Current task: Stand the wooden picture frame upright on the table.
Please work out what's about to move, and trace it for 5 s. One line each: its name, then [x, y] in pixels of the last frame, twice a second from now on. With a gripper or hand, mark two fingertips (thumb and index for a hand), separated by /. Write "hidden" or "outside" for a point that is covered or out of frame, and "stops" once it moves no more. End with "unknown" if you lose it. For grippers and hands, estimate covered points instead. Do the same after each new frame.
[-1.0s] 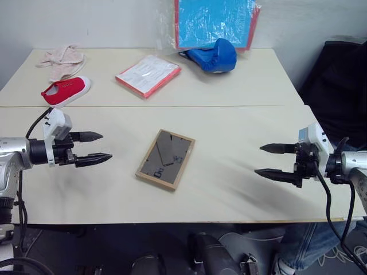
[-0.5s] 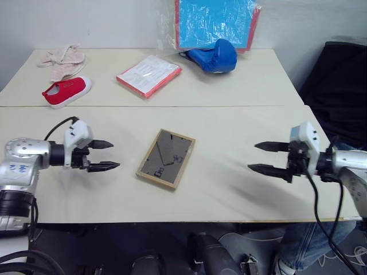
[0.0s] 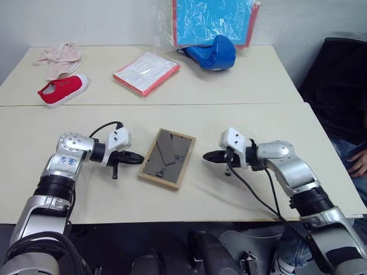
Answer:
wooden picture frame: [166, 159] [179, 163] [177, 161] [175, 159] [171, 147] [174, 143] [170, 142] [172, 139] [172, 137] [169, 133] [169, 111]
left gripper: [144, 158]/[144, 160] [150, 174]/[151, 176] [159, 174]/[161, 174] [178, 175]/[181, 171] [171, 171]/[173, 167] [172, 169]/[175, 165] [168, 168]/[171, 164] [169, 166]/[172, 162] [160, 159]/[164, 157] [114, 134]/[123, 144] [109, 129]/[125, 148]
right gripper: [203, 155]/[203, 157] [200, 155]/[200, 157] [200, 163]/[200, 165] [195, 167]/[195, 169] [196, 137]/[194, 153] [178, 128]/[172, 154] [209, 123]/[204, 153] [203, 117]/[204, 137] [185, 118]/[188, 124] [184, 122]/[186, 127] [180, 129]/[176, 139]
human hand: [348, 160]/[348, 171] [343, 157]/[343, 168] [348, 162]/[348, 172] [355, 169]/[357, 178] [353, 167]/[357, 174] [354, 169]/[359, 174] outside outside outside [362, 159]/[364, 179] outside

